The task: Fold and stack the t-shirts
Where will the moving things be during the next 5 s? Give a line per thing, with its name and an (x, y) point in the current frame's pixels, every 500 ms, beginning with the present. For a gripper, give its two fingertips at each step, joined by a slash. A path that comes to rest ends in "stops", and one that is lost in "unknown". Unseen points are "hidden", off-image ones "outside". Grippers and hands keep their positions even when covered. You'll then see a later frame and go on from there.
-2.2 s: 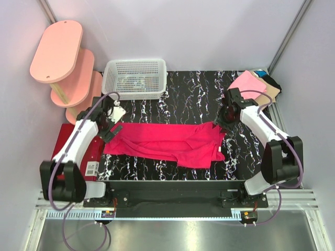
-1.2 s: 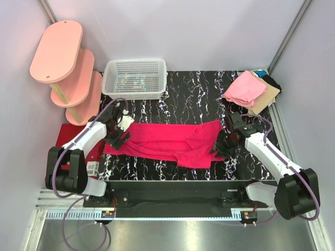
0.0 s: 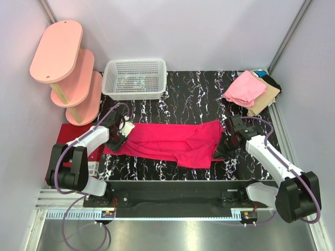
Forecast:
robot's left gripper: (110, 147)/(116, 151) (110, 146)/(114, 149) (111, 147)/(114, 150) (113, 147)/(113, 147) (113, 146)/(113, 146) (113, 146)/(113, 146) (112, 144)/(112, 144) (108, 146)/(108, 146) (103, 157)/(103, 157) (105, 143)/(105, 143) (107, 136)/(107, 136)
robot's right gripper: (213, 157)/(213, 157) (213, 157)/(213, 158) (213, 158)/(214, 158) (211, 163)/(214, 165) (210, 165)/(213, 166) (209, 163)/(210, 163) (208, 159)/(208, 159) (214, 161)/(214, 161) (220, 165)/(220, 165) (214, 153)/(214, 153) (213, 138)/(213, 138)

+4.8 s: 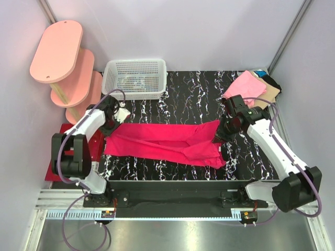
red t-shirt: (169, 143) (166, 142) (166, 142) (166, 142) (165, 141) (164, 141) (162, 141) stops
robot's left gripper: (107, 136)/(107, 136) (101, 129)/(104, 132) (102, 116)/(115, 129) (114, 129)/(124, 142) (106, 129)/(118, 141) (103, 128)/(115, 140) (100, 127)/(111, 140) (112, 138)/(122, 151) (103, 133)/(117, 145) stops
robot's right gripper: (213, 141)/(213, 141) (211, 136)/(211, 136) (203, 117)/(204, 118) (197, 133)/(198, 133) (201, 155)/(203, 156) (208, 162)/(209, 163) (213, 162)/(213, 162) (222, 142)/(222, 142) (182, 132)/(187, 133) (184, 147)/(192, 147) (186, 151)/(188, 150)

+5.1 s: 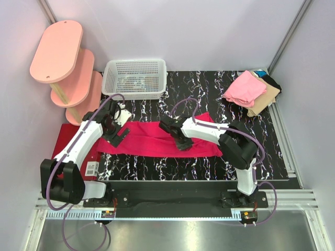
robot's left gripper: (102, 133)/(116, 144) (102, 136)/(116, 147) (101, 138)/(114, 149) (99, 138)/(113, 150) (99, 138)/(113, 150) (99, 137)/(113, 149) (99, 137)/(113, 149) (99, 137)/(113, 149) (98, 139)/(112, 151) (99, 141)/(112, 153) (100, 142)/(113, 153)
robot's right gripper: (187, 149)/(188, 149) (187, 147)/(187, 147) (182, 136)/(182, 136) (180, 136)/(185, 134) (181, 143)/(188, 140) (182, 145)/(186, 143) (183, 142)/(183, 142) (177, 129)/(177, 129) (176, 133)/(186, 129) (183, 116)/(193, 114) (191, 129)/(200, 128)

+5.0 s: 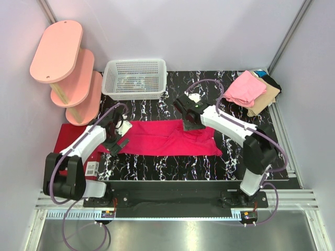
red t-shirt: (162, 137) (162, 137) (164, 136) (167, 135) (169, 134) (170, 133) (170, 133) (170, 133) (170, 128) (171, 130) (172, 130)
robot's left gripper: (100, 142)/(113, 154) (102, 138)/(114, 149) (106, 132)/(119, 142) (111, 137)/(124, 147) (114, 143)/(127, 154) (110, 139)/(124, 149) (122, 136)/(133, 146) (122, 143)/(133, 154) (116, 142)/(128, 150) (117, 149)/(129, 157) (115, 145)/(127, 154)
robot's right gripper: (190, 129)/(200, 128) (187, 135)/(195, 135) (193, 145)/(202, 145) (203, 133)/(210, 136) (204, 129)/(211, 130) (205, 122)/(213, 123) (204, 124)/(212, 125) (205, 126)/(212, 128) (205, 124)/(212, 126) (205, 120)/(212, 122) (189, 109)/(196, 113)

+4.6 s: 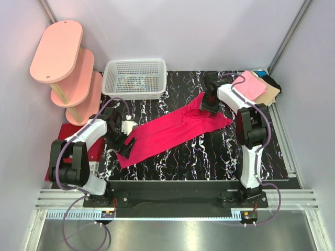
red t-shirt: (172, 130) (172, 130) (172, 130) (172, 130) (172, 130) (172, 130) (168, 124) (169, 121) (172, 120) stops
robot's left gripper: (117, 149)/(128, 158) (115, 145)/(127, 154) (114, 144)/(126, 153) (113, 145)/(125, 155) (112, 139)/(125, 149) (120, 145)/(131, 155) (117, 147)/(128, 157) (118, 151)/(128, 162) (123, 139)/(134, 149) (125, 136)/(136, 146) (121, 144)/(132, 155)
robot's right gripper: (202, 114)/(209, 117) (186, 111)/(193, 114) (183, 114)/(186, 116) (182, 111)/(183, 112) (193, 104)/(203, 108) (207, 122)/(212, 124) (204, 111)/(208, 113) (209, 103)/(214, 105) (198, 97)/(205, 99) (197, 97)/(203, 99) (190, 92)/(196, 94)

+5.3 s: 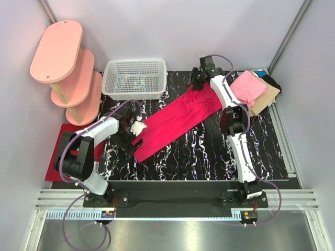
robot's left gripper: (120, 146)/(131, 157) (120, 145)/(131, 155) (128, 123)/(140, 133) (125, 138)/(136, 148) (130, 153)/(139, 165) (133, 139)/(143, 152) (92, 109)/(112, 117) (88, 118)/(106, 120) stops
robot's right gripper: (186, 87)/(191, 89) (184, 83)/(190, 86) (201, 95)/(208, 98) (205, 98)/(211, 101) (202, 96)/(207, 99) (197, 89)/(207, 92) (155, 103)/(172, 96) (144, 164)/(151, 150) (140, 169)/(146, 158) (138, 165)/(144, 156) (139, 163)/(144, 156)

